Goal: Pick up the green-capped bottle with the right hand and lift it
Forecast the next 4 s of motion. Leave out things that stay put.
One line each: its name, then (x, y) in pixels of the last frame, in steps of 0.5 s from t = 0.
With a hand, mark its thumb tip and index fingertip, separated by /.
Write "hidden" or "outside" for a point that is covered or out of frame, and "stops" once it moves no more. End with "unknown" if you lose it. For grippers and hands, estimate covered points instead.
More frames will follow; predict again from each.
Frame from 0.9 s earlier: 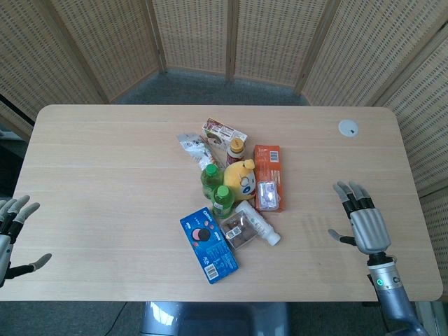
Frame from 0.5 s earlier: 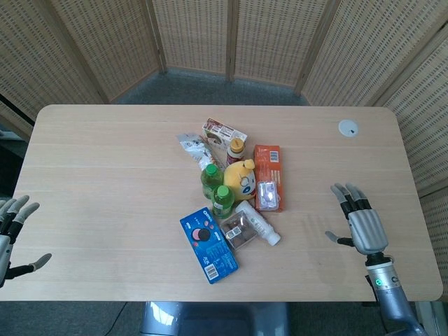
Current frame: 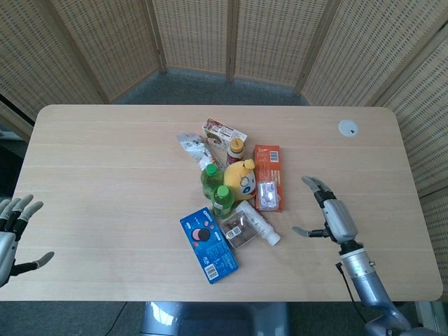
green bottle with green cap: (223, 202) (223, 202) (223, 202) (223, 202) (223, 209) (224, 215) (222, 205) (214, 180) (207, 165)
clear box with brown contents: (238, 230) (238, 230) (238, 230) (238, 230) (239, 233) (242, 239) stops
right robot hand: (293, 228)/(302, 178) (252, 232)/(256, 179) (228, 222)/(235, 169) (212, 221)/(221, 170) (210, 213)/(219, 178) (214, 204)/(223, 187) (211, 191)/(222, 178) (200, 167)/(213, 153) (189, 152)/(204, 136)

